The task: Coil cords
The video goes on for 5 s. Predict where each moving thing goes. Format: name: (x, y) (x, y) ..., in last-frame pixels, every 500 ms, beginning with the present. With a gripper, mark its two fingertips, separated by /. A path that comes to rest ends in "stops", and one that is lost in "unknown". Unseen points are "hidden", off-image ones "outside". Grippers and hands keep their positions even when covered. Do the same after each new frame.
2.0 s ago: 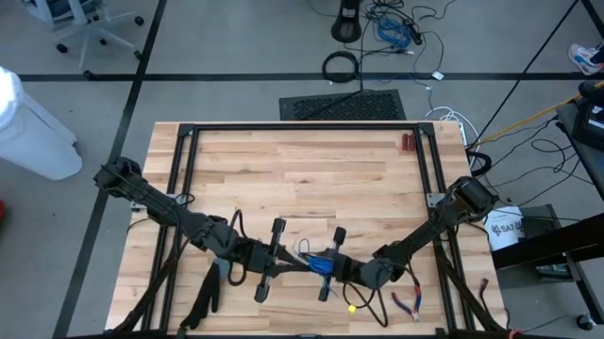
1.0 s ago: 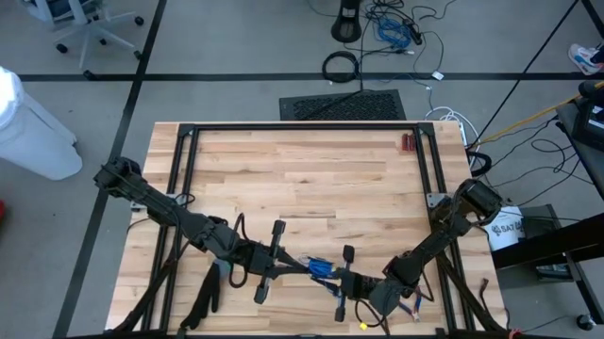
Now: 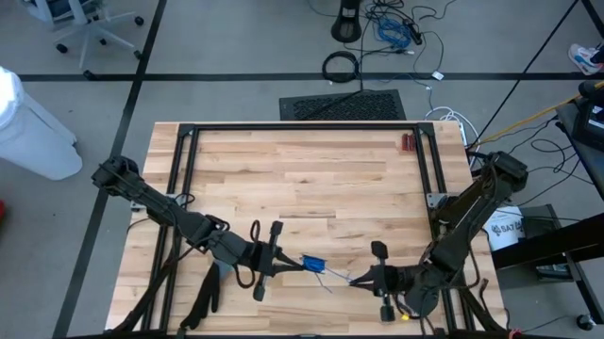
spool of blue cord: (313, 265) (311, 266) (315, 268) (318, 270) (322, 272) (323, 276) (323, 280) (323, 286) (322, 293) (322, 292) (324, 281)
robot's left gripper: (303, 268)/(303, 268) (301, 271)/(301, 271) (302, 270)/(302, 270) (309, 268)/(309, 268) (309, 276)/(309, 276) (309, 277)/(309, 277) (308, 280)/(308, 280) (311, 287)/(311, 287) (309, 293)/(309, 293) (309, 292)/(309, 292) (311, 284)/(311, 284)
robot's right gripper: (351, 285)/(351, 285) (353, 268)/(353, 268) (335, 254)/(335, 254) (324, 256)/(324, 256) (320, 263)/(320, 263) (315, 259)/(314, 258) (307, 249)/(306, 244) (299, 220)/(298, 215) (302, 197)/(302, 192) (338, 223)/(338, 219) (338, 266)/(338, 261)

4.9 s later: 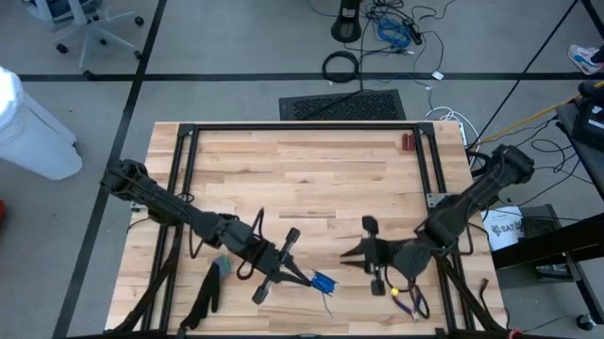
spool of blue cord: (324, 282) (327, 275) (327, 275) (327, 273) (327, 271) (327, 271) (326, 271) (326, 267) stops
robot's left gripper: (310, 285)/(310, 285) (313, 278)/(313, 278) (313, 278)/(313, 278) (314, 276)/(314, 276) (315, 275)/(315, 275) (315, 273)/(315, 273) (314, 275)/(314, 275) (315, 270)/(315, 270) (316, 264)/(316, 264) (314, 267)/(314, 267) (313, 271)/(313, 271)
robot's right gripper: (341, 261)/(340, 257) (320, 274)/(321, 263) (314, 280)/(315, 269) (310, 267)/(313, 257) (313, 267)/(313, 267) (330, 299)/(330, 299) (350, 301)/(350, 301) (353, 296)/(353, 296) (347, 290)/(347, 290) (343, 283)/(343, 283) (327, 270)/(327, 270)

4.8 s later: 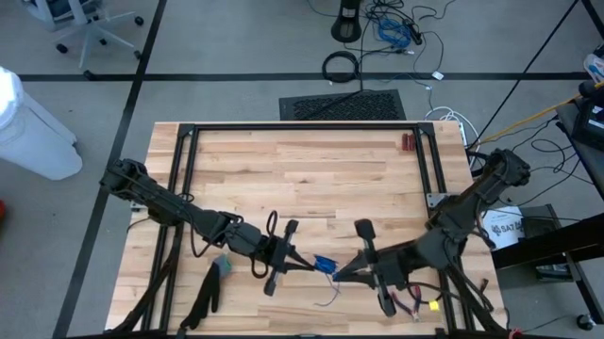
spool of blue cord: (325, 265) (325, 266) (324, 268) (324, 268) (324, 267) (326, 262) (327, 258) (328, 255) (329, 246) (329, 234) (328, 225)
robot's left gripper: (313, 269)/(313, 269) (313, 271)/(313, 271) (313, 272)/(313, 272) (312, 273)/(312, 273) (313, 273)/(313, 273) (314, 269)/(314, 269) (316, 265)/(316, 265) (317, 263)/(317, 263) (320, 254)/(320, 254) (321, 243)/(321, 243) (321, 235)/(321, 235)
robot's right gripper: (332, 279)/(332, 279) (313, 259)/(313, 259) (303, 251)/(303, 251) (307, 238)/(307, 238) (316, 217)/(316, 217) (319, 207)/(319, 207) (324, 200)/(324, 200) (328, 194)/(328, 194) (330, 189)/(330, 189) (320, 205)/(320, 205) (312, 221)/(312, 221)

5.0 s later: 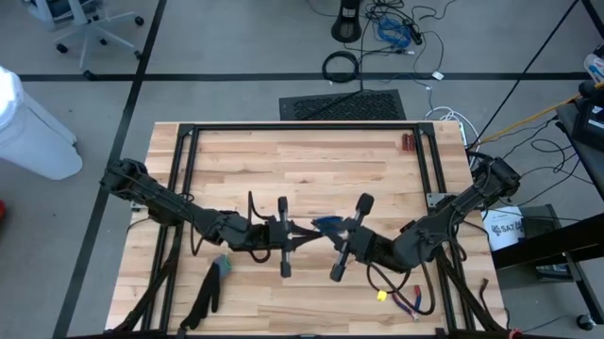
robot's right gripper: (312, 221)/(312, 221) (309, 229)/(310, 227) (312, 241)/(316, 229) (311, 250)/(314, 236) (320, 245)/(325, 232) (324, 247)/(328, 234) (340, 251)/(344, 237) (349, 258)/(353, 246) (344, 239)/(348, 230) (344, 233)/(344, 233) (345, 235)/(345, 235)

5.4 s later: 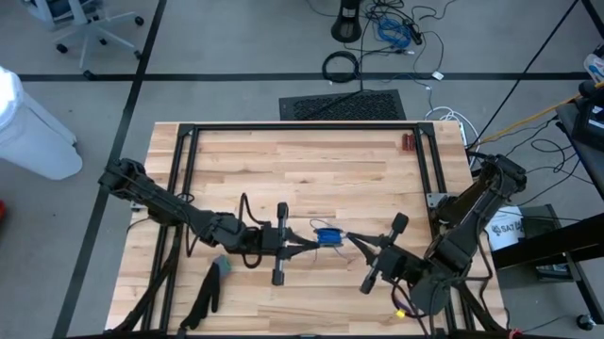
spool of blue cord: (328, 237) (328, 236) (326, 228) (325, 224) (325, 226) (326, 235) (326, 239) (324, 243) (322, 246) stops
robot's left gripper: (319, 245)/(319, 245) (319, 246)/(319, 246) (317, 238)/(317, 238) (316, 234)/(316, 234) (316, 235)/(316, 235) (316, 244)/(316, 244) (316, 246)/(316, 246) (314, 251)/(314, 251) (310, 255)/(310, 255) stops
robot's right gripper: (347, 233)/(347, 233) (345, 241)/(346, 238) (361, 258)/(363, 251) (331, 255)/(333, 249) (329, 239)/(334, 229) (330, 240)/(334, 230) (330, 240)/(332, 236) (330, 248)/(330, 248) (337, 252)/(337, 252) (332, 253)/(332, 253) (336, 253)/(338, 246)

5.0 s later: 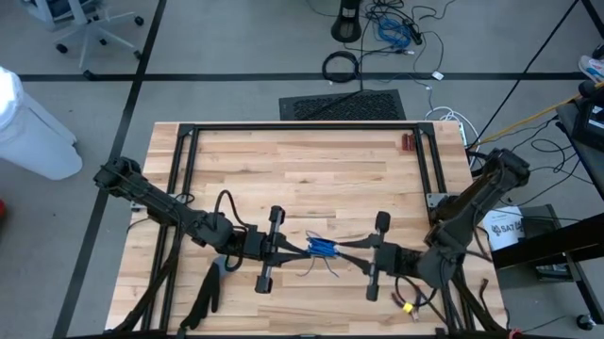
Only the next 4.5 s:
spool of blue cord: (322, 248) (322, 245) (322, 245) (322, 245) (322, 245) (322, 244) (311, 288) (308, 294) stops
robot's left gripper: (310, 256)/(310, 256) (310, 254)/(310, 254) (310, 254)/(310, 254) (310, 253)/(310, 253) (310, 253)/(310, 253) (310, 252)/(310, 252) (298, 289)/(298, 289) (294, 294)/(294, 294) stops
robot's right gripper: (336, 253)/(338, 246) (336, 269)/(338, 259) (311, 265)/(313, 255) (309, 259)/(311, 254) (314, 262)/(314, 262) (318, 269)/(318, 269) (349, 283)/(351, 275) (335, 280)/(338, 273) (327, 285)/(329, 279) (321, 276)/(321, 275)

